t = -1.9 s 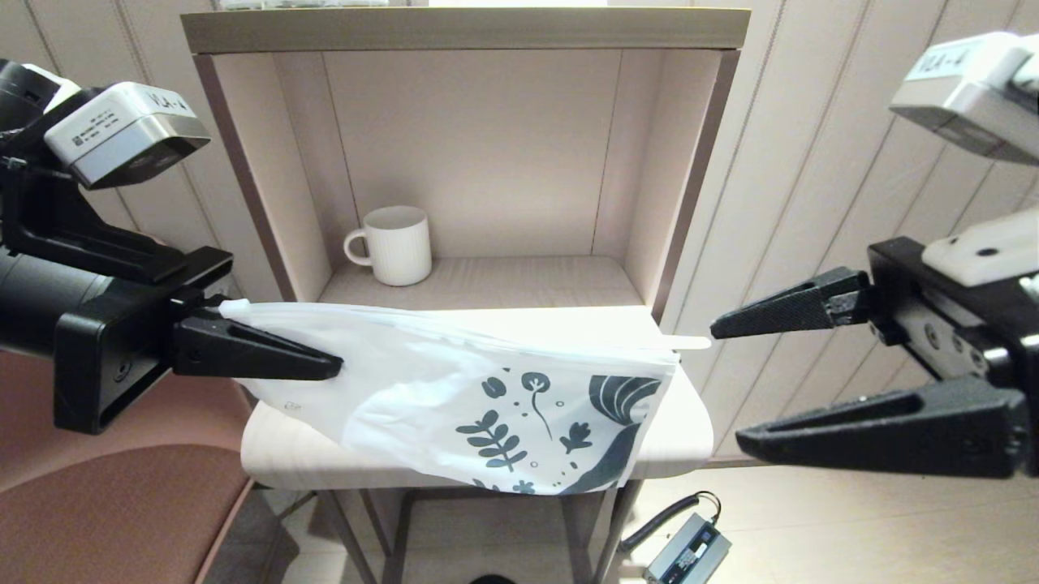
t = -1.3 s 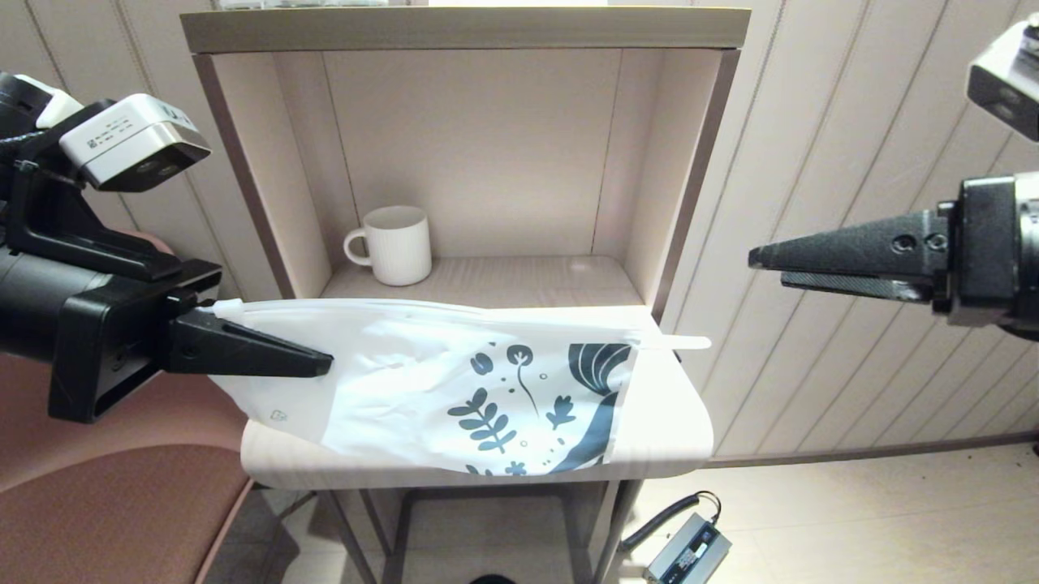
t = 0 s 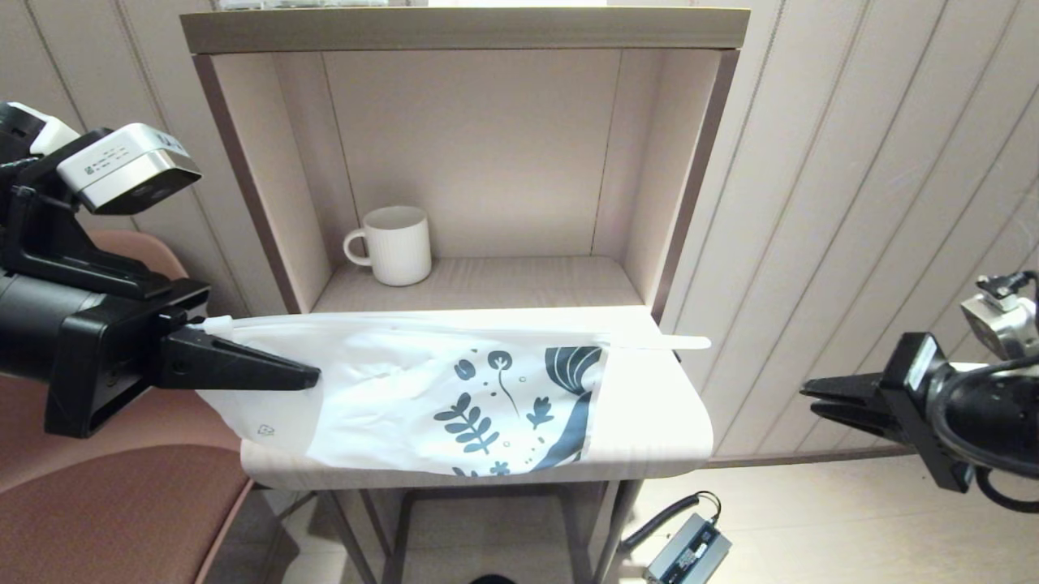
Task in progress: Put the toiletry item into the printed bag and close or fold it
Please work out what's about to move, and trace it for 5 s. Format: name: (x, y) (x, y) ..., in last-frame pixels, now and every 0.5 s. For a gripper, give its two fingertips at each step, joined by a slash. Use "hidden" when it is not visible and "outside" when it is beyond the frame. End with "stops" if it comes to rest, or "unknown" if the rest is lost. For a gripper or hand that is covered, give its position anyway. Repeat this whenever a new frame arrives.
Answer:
white printed zip bag: (416, 389) (419, 394) (422, 398) (422, 399) (423, 400) (425, 399) (426, 398) (427, 399) (426, 402) (426, 407) (427, 412)
robot's left gripper: (312, 370)/(312, 372) (314, 376)/(314, 378) (316, 378)/(315, 380) (318, 378)/(318, 380) (321, 378)/(320, 380) (330, 379)/(330, 380) (333, 377)/(333, 379) (334, 378)/(334, 380) (333, 382)/(333, 384) (333, 386)/(332, 388) (331, 392)/(331, 393)
robot's right gripper: (800, 387)/(811, 402) (765, 371)/(802, 422) (726, 350)/(762, 412) (707, 342)/(744, 406) (693, 325)/(730, 389) (685, 321)/(722, 384) (679, 317)/(717, 379) (674, 317)/(710, 378) (695, 306)/(723, 375) (697, 298)/(718, 374) (694, 303)/(715, 378)

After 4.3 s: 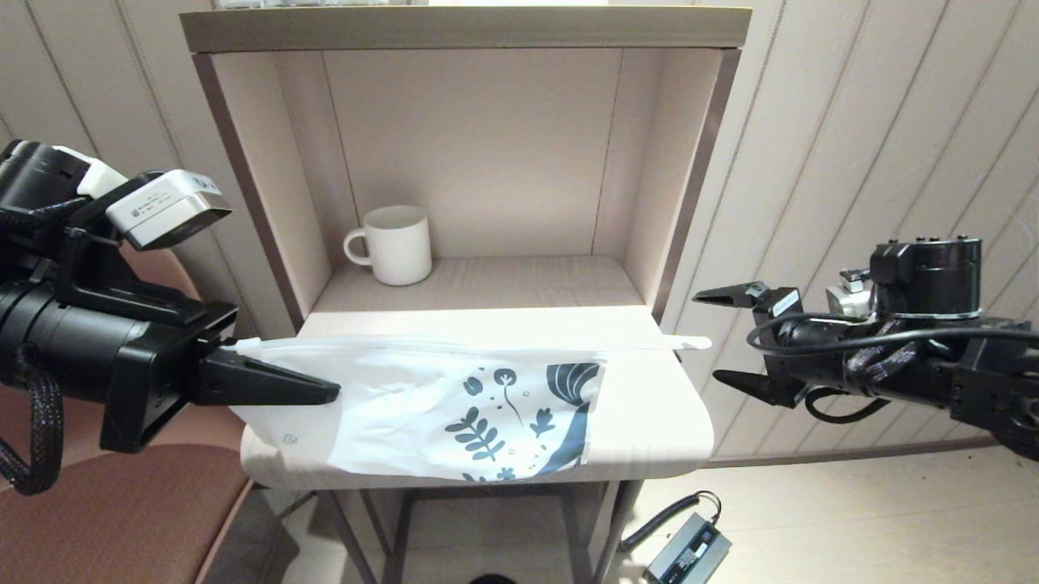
white printed zip bag: (425, 406) (427, 411) (427, 415) (428, 417) (429, 416) (431, 416) (432, 417) (436, 414) (455, 402) (483, 394) (509, 372)
white comb: (641, 342) (641, 342) (641, 342) (641, 342) (641, 342) (641, 340) (644, 337) (661, 298) (696, 193) (743, 147) (717, 113)
robot's left gripper: (333, 385)/(333, 387) (332, 390)/(331, 392) (331, 396)/(331, 397) (332, 397)/(331, 399) (332, 398)/(331, 400) (335, 397)/(335, 398) (336, 397)/(335, 399) (338, 400)/(337, 402) (359, 369)/(359, 371) (390, 372)/(390, 375) (421, 342)/(422, 343)
robot's right gripper: (696, 299)/(718, 373) (695, 306)/(717, 381) (696, 294)/(712, 371) (691, 300)/(709, 377) (690, 301)/(706, 371) (692, 335)/(693, 340) (690, 335)/(691, 339) (727, 258)/(728, 260) (768, 145)/(767, 148) (849, 21)/(843, 26) outside

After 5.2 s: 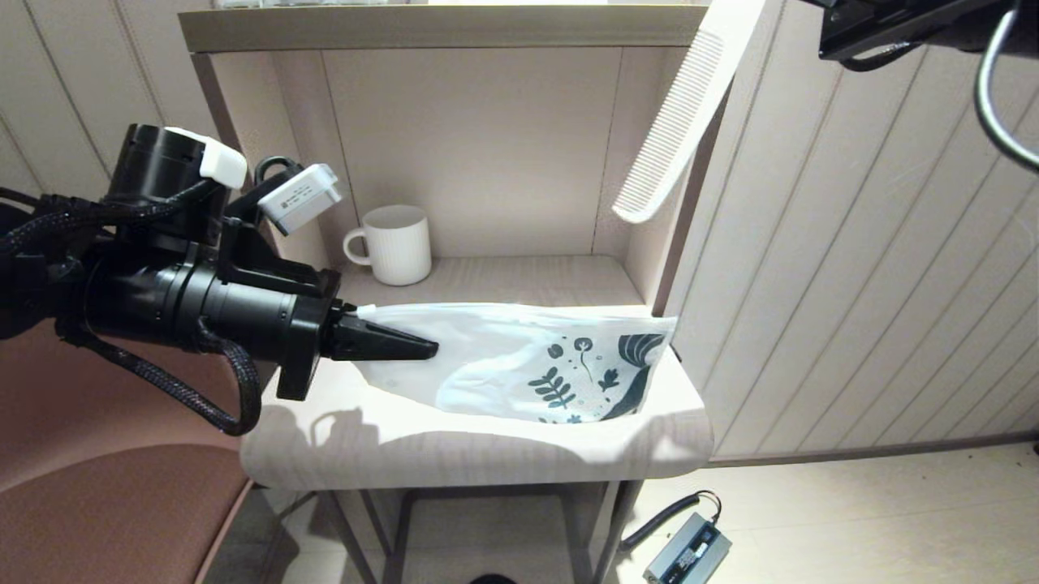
white printed zip bag: (518, 360) (518, 374) (516, 381) (510, 388) (504, 395) (507, 403) (516, 434) (525, 441) stops
white comb: (692, 97) (668, 53) (655, 68) (652, 93) (648, 117) (586, 162) (587, 158) (595, 181) (589, 259) (581, 254) (572, 246)
robot's left gripper: (430, 342)/(431, 344) (431, 354)/(431, 355) (424, 366)/(424, 368) (410, 378)/(410, 380) (405, 375)/(405, 377) (407, 374)/(407, 376) (418, 400)/(418, 403) (423, 403)/(423, 406) stops
robot's right gripper: outside outside outside (863, 4)/(865, 6) (714, 39)/(718, 39) (615, 71)/(618, 72) (649, 20)/(650, 22) (645, 70)/(646, 70) (625, 165)/(625, 162) (619, 144)/(620, 142) (605, 152)/(606, 149)

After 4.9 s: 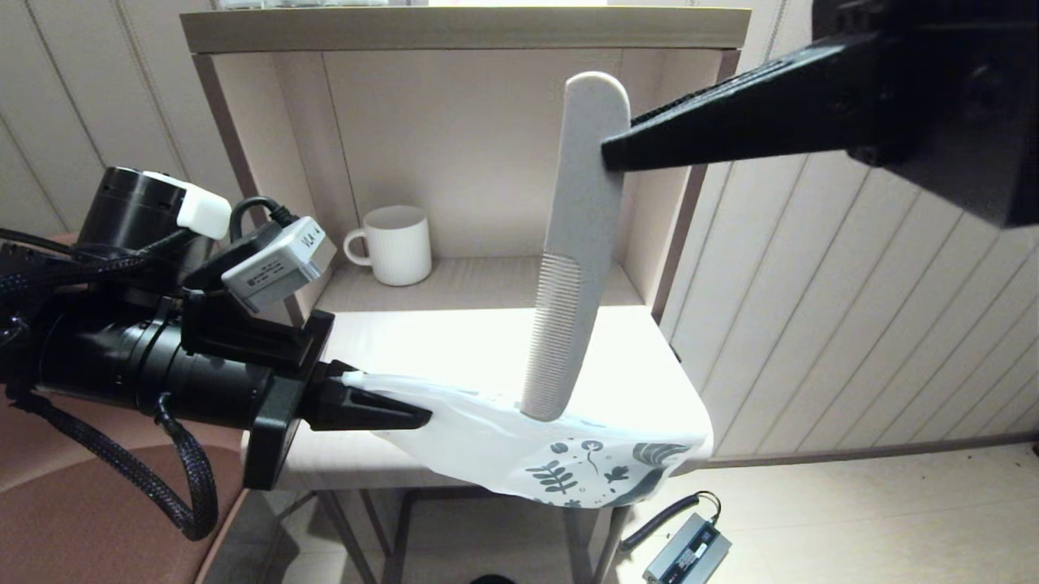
white printed zip bag: (528, 443) (528, 440) (528, 444) (528, 447) (528, 448) (527, 444) (527, 441) (530, 443) (524, 464) (521, 473) (521, 475)
white comb: (575, 243) (555, 265) (558, 236) (545, 281) (543, 282) (548, 318) (569, 372) (609, 424) (582, 461) (561, 473) (560, 475)
robot's right gripper: (611, 143)/(611, 142) (580, 176)/(581, 173) (594, 128)/(594, 126) (574, 179)/(575, 177) (571, 165)/(573, 163) (552, 273)/(553, 270) (591, 275)/(592, 271) (605, 374)/(605, 369) (559, 418)/(560, 412) (541, 435)/(542, 429) (540, 435)/(541, 429)

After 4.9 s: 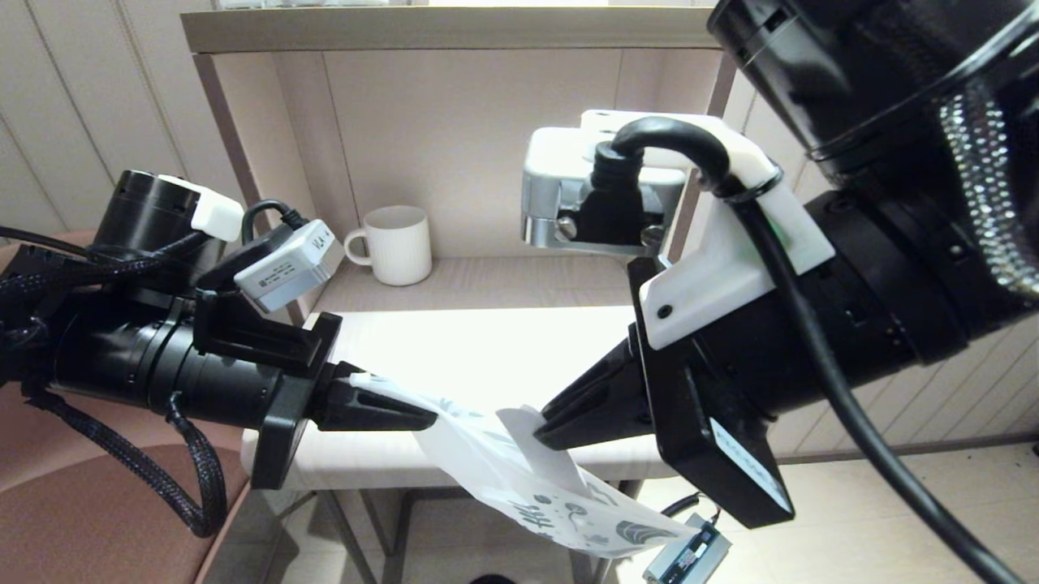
white printed zip bag: (521, 475) (522, 470) (523, 469) (525, 471) (538, 465) (544, 462) (546, 462) (548, 461) stops
robot's left gripper: (431, 408)/(431, 411) (431, 407)/(431, 410) (431, 407)/(431, 409) (431, 413)/(431, 416) (443, 401)/(443, 404) (448, 405)/(448, 407) (449, 404)/(449, 406) (452, 405)/(452, 407) (457, 409)/(457, 411) stops
robot's right gripper: (540, 435)/(541, 429) (534, 468)/(541, 404) (531, 508)/(546, 375) (497, 429)/(543, 295) (443, 373)/(520, 269) (497, 363)/(505, 350) (495, 350)/(497, 346) (487, 374)/(491, 368) (442, 373)/(445, 369) (431, 365)/(434, 361) (425, 375)/(428, 371)

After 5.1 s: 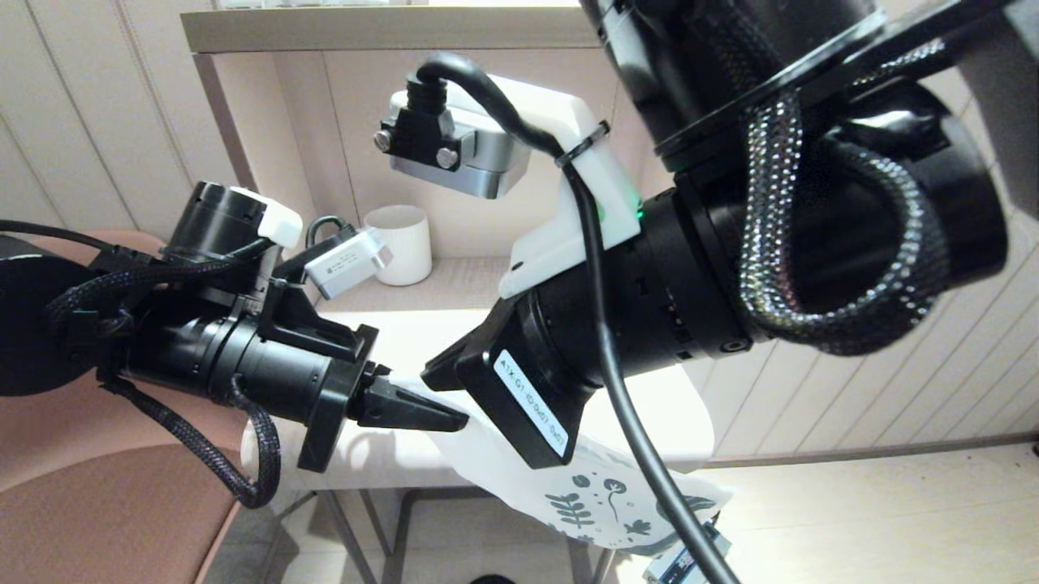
robot's right gripper: (425, 377)/(429, 370) (404, 378)/(408, 375) (390, 377)/(392, 373) (371, 405)/(412, 353) (351, 430)/(424, 338) (347, 431)/(429, 329) (364, 406)/(412, 347) (386, 381)/(389, 377) (386, 381)/(389, 377) (383, 373)/(386, 369) (395, 374)/(398, 371)

